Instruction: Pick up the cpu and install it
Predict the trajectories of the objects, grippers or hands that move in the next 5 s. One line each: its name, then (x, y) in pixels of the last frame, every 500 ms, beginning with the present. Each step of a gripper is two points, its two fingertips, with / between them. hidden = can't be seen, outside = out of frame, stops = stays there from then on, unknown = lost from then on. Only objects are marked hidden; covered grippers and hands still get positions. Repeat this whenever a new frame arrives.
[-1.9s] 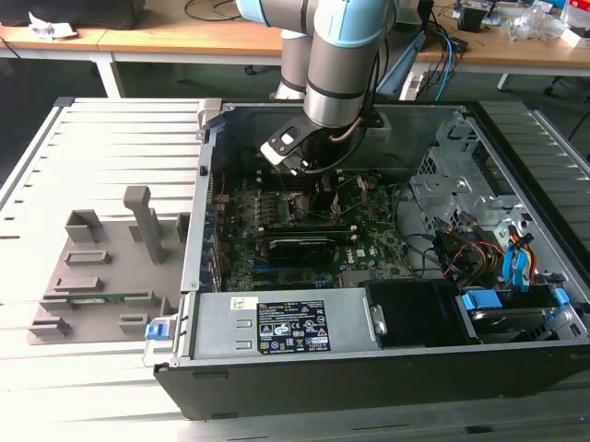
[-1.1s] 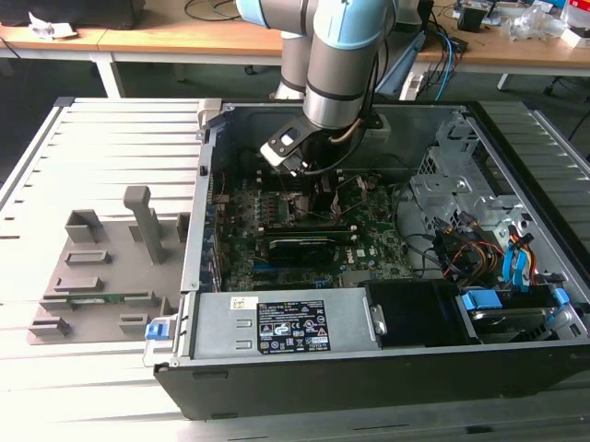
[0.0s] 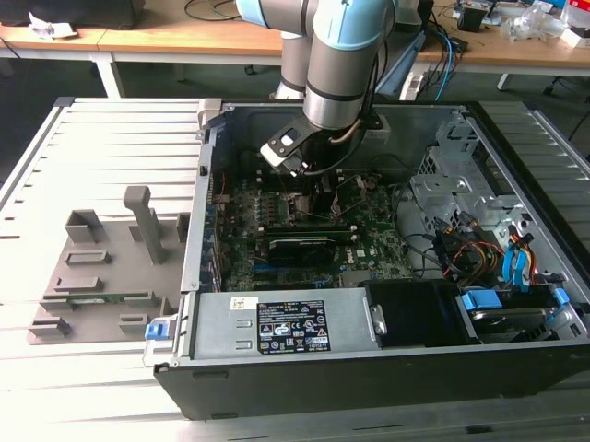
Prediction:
gripper: (313, 220)/(309, 198) (314, 220)/(310, 198) (315, 222)/(310, 200) (316, 221)/(312, 200) (317, 222)/(312, 200) (317, 222)/(312, 199) (317, 217)/(313, 194) (318, 204)/(314, 188) (318, 189)/(316, 184) (318, 176)/(318, 175) (319, 169)/(319, 169)

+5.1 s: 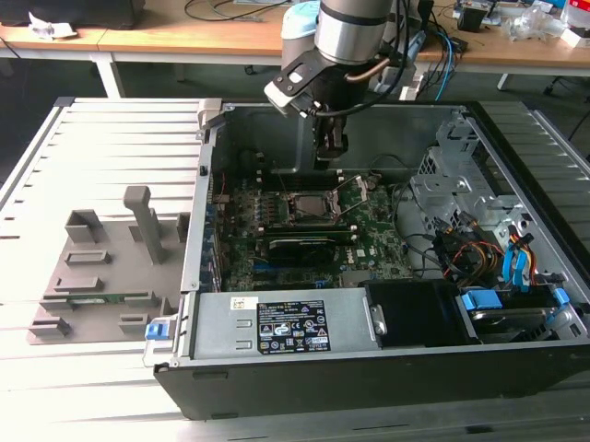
hinged metal CPU socket cover: (349, 195) (349, 195) (349, 195) (349, 195) (349, 195) (349, 195) (345, 193) (340, 191) (334, 190) (327, 195) (320, 200)
gripper: (319, 169)/(319, 169) (321, 169)/(321, 169) (347, 170)/(347, 170) (372, 175)/(371, 175) (379, 181)/(379, 181) (376, 187)/(376, 187) (364, 189)/(364, 189) (353, 189)/(353, 189) (340, 190)/(340, 190) (330, 194)/(330, 194) (316, 199)/(316, 199)

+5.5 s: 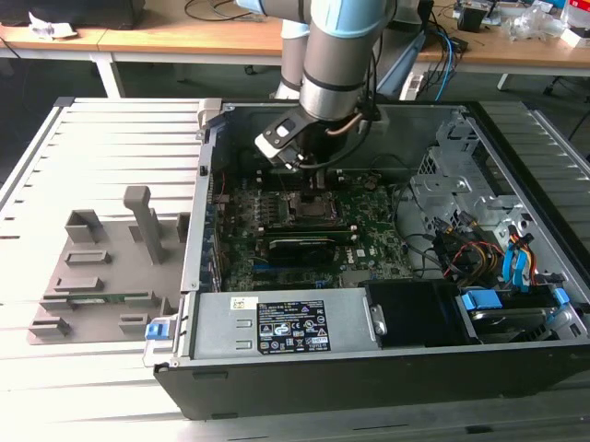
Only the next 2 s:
gripper: (306, 203)/(306, 202) (300, 204)/(300, 204) (299, 206)/(299, 206) (308, 205)/(308, 204) (311, 190)/(311, 190)

